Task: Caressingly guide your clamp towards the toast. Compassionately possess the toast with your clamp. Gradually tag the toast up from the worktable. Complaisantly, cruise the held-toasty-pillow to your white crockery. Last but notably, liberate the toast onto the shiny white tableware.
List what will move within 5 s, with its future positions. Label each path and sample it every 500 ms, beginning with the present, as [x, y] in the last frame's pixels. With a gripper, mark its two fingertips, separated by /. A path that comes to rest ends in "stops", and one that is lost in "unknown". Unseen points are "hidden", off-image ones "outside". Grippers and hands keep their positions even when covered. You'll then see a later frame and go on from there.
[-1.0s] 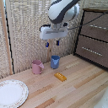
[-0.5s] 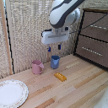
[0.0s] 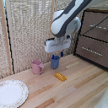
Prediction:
orange toy bread: [60, 77] [60, 77] [60, 77] [60, 77] [60, 77] [60, 72] [59, 60] [52, 55] [42, 58] [29, 65] [16, 72]
gripper: [62, 55]/[54, 57] [65, 62]/[57, 64] [65, 68]/[58, 71] [66, 74]/[59, 76] [67, 77]/[61, 79] [66, 72]/[61, 74] [66, 59]/[60, 61] [59, 54]/[52, 55] [48, 57]/[41, 59] [34, 64]/[27, 66] [21, 72]/[12, 75]

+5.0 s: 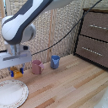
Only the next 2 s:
orange toy bread: [16, 72] [9, 85] [9, 89] [9, 91] [10, 92]
gripper: [21, 72]/[12, 75] [11, 87]/[2, 90] [11, 93]/[1, 96] [13, 92]/[0, 96] [17, 80]/[3, 84]

